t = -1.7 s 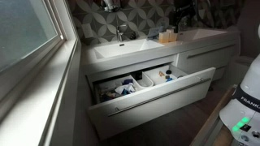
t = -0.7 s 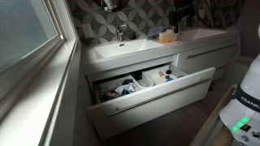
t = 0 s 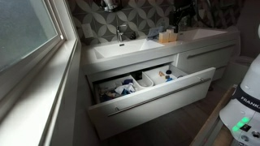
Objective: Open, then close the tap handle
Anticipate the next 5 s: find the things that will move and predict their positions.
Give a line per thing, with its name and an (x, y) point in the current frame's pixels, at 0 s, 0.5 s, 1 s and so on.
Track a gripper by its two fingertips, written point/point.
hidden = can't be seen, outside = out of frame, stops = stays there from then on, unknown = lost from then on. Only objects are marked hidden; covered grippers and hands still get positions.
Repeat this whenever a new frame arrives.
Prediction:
gripper: (188, 26)/(176, 32) (181, 19)/(171, 23) (162, 20)/(153, 21) (151, 24)/(142, 24) (142, 24)/(134, 23) (143, 24)/(135, 23) (141, 27)/(132, 25) (136, 28)/(129, 25) (135, 29)/(133, 27) (132, 29)/(132, 29) (128, 26)/(128, 26)

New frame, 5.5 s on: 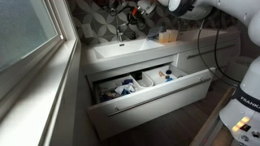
gripper: (128, 26)/(127, 26) (127, 25)/(127, 25) (130, 27)/(130, 27) (135, 25)/(135, 25) (133, 22)/(133, 22) (132, 21)/(132, 21) (129, 21)/(129, 20) (126, 20)/(126, 19) (126, 21)/(125, 21) (126, 22)/(126, 22) (128, 24)/(127, 24)

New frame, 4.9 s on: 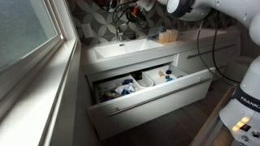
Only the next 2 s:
gripper: (127, 24)/(127, 24) (129, 26)/(128, 26) (128, 24)/(128, 24) (133, 11)/(130, 10) (137, 2)/(129, 2)

